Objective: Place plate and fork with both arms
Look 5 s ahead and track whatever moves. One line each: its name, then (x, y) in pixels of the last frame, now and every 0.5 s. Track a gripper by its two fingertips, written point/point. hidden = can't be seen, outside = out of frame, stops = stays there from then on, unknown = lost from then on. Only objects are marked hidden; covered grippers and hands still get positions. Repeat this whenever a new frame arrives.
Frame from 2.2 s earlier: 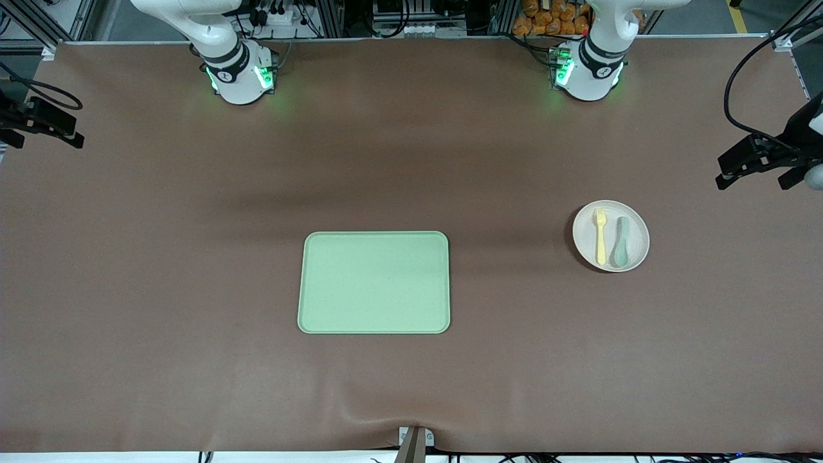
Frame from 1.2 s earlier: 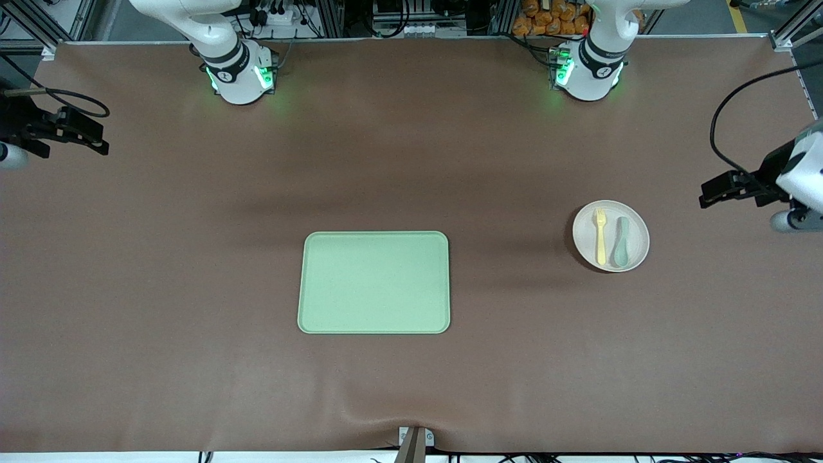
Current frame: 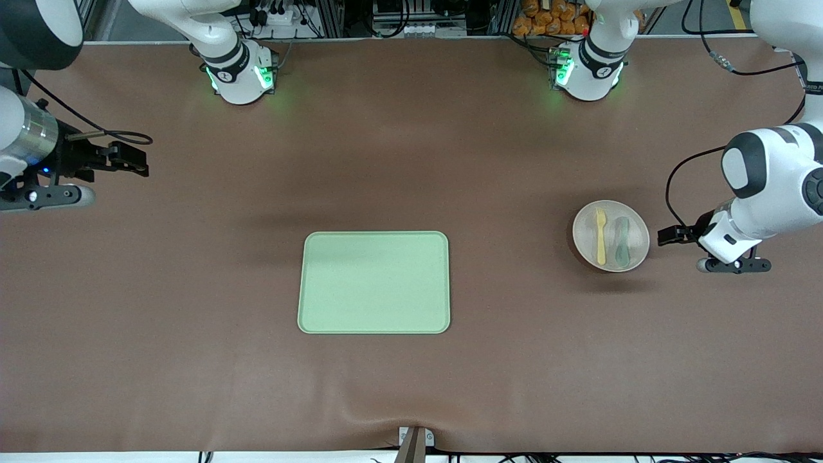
round beige plate: (611, 235) (611, 235) (611, 235) (611, 235) (611, 235) (610, 237) (603, 245) (585, 260) (541, 275) (478, 289) (439, 288)
yellow fork: (601, 237) (601, 237) (601, 237) (601, 237) (601, 237) (599, 237) (593, 245) (575, 261) (533, 276) (471, 291) (433, 289)
pale green spoon: (622, 242) (622, 242) (622, 242) (622, 242) (622, 242) (622, 243) (617, 250) (599, 265) (556, 281) (493, 293) (454, 290)
robot's left gripper: (661, 242)/(697, 242) (655, 241)/(688, 241) (643, 239)/(669, 240) (639, 239)/(657, 240) (642, 239)/(650, 240) (640, 240)/(644, 240) (641, 245)/(643, 245) (623, 260)/(625, 260) (579, 279)/(580, 279) (517, 288)/(518, 288) (463, 285)/(464, 285)
robot's right gripper: (96, 176)/(146, 170) (103, 187)/(152, 182) (102, 191)/(151, 186) (95, 196)/(145, 192) (89, 197)/(138, 194) (86, 201)/(136, 198) (82, 201)/(132, 199) stops

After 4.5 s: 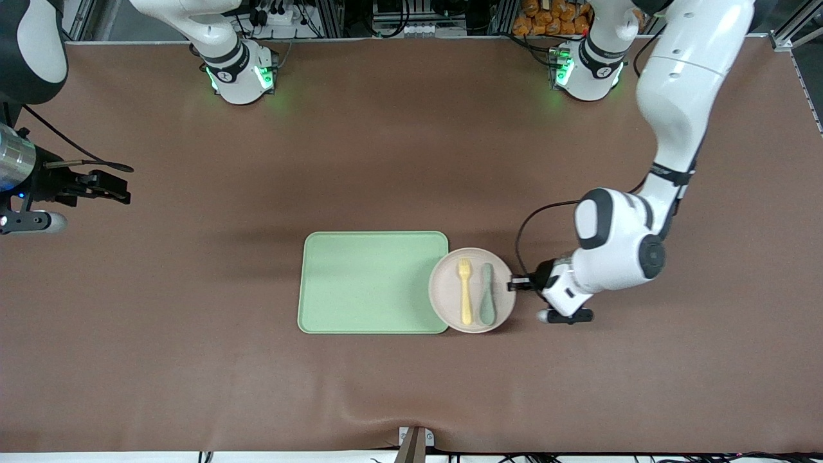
round beige plate: (472, 291) (435, 287) (398, 284) (381, 280) (370, 275) stops
yellow fork: (465, 292) (429, 289) (393, 285) (376, 281) (365, 277) stops
pale green spoon: (487, 295) (450, 290) (413, 285) (395, 281) (385, 277) stops
robot's left gripper: (509, 287)/(510, 287) (460, 285)/(461, 285) (426, 274)/(427, 274) (413, 272)/(415, 272) (401, 267)/(403, 267) (402, 286)/(427, 283) (432, 301)/(470, 298) (512, 315)/(553, 315) (597, 321)/(639, 326) (632, 261)/(682, 268) (669, 184)/(724, 188)
robot's right gripper: (78, 201)/(128, 199) (77, 201)/(127, 198) (77, 201)/(127, 199) (77, 201)/(127, 198) (77, 201)/(127, 198) (85, 203)/(134, 199) (149, 213)/(196, 202) (181, 256)/(224, 245) (237, 288)/(275, 276) (259, 295)/(296, 281) (297, 300)/(332, 284)

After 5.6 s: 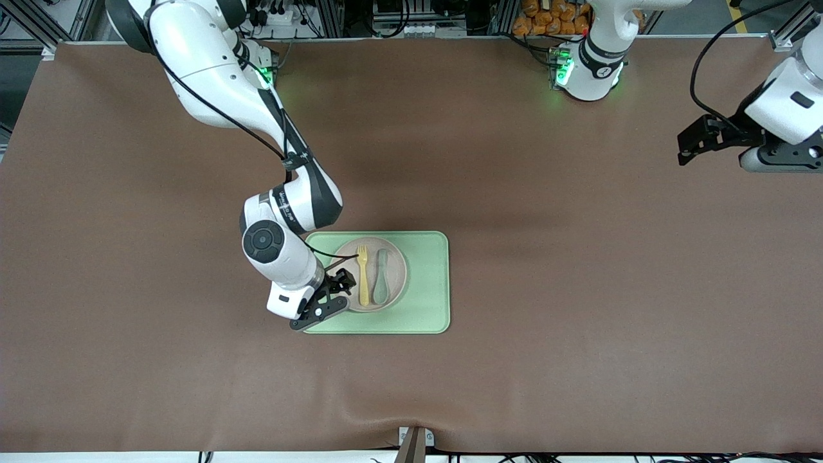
yellow fork: (363, 277) (363, 277) (363, 277) (363, 277) (363, 277) (363, 277) (362, 276) (359, 276) (344, 278) (321, 283) (316, 284)
robot's left gripper: (683, 162)/(738, 163) (690, 178)/(746, 178) (692, 180)/(746, 180) (701, 181)/(756, 181) (701, 181)/(756, 181) (699, 182)/(754, 182) (696, 183)/(750, 182) stops
robot's right gripper: (314, 308)/(347, 292) (334, 290)/(367, 279) (333, 276)/(366, 268) (343, 267)/(375, 260) (341, 267)/(374, 260) (344, 267)/(372, 261) (354, 266)/(363, 264) (357, 266)/(360, 265) (343, 268)/(346, 268) (310, 277)/(313, 277) (316, 274)/(319, 274)

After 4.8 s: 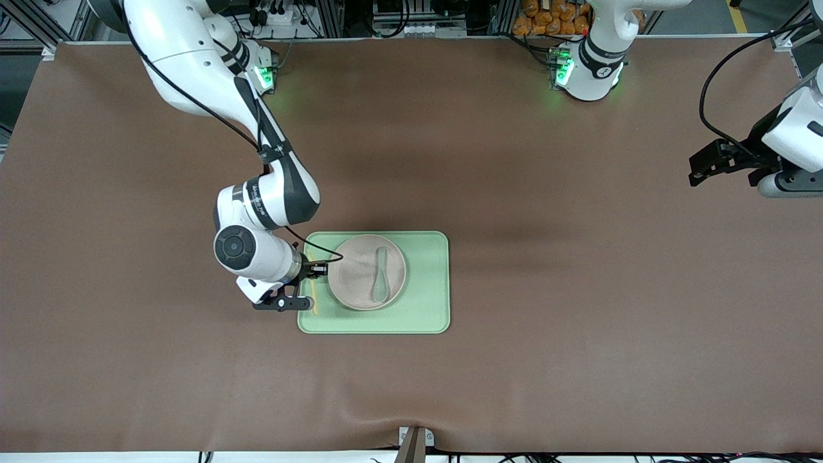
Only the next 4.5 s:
robot's right gripper: (312, 274)/(315, 274) (317, 274)/(320, 274) (324, 275)/(327, 275) (312, 276)/(336, 276) (278, 286)/(312, 283) (199, 284)/(237, 281) (104, 258)/(149, 253) (59, 209)/(111, 203) (44, 178)/(97, 179) (45, 174)/(98, 176)

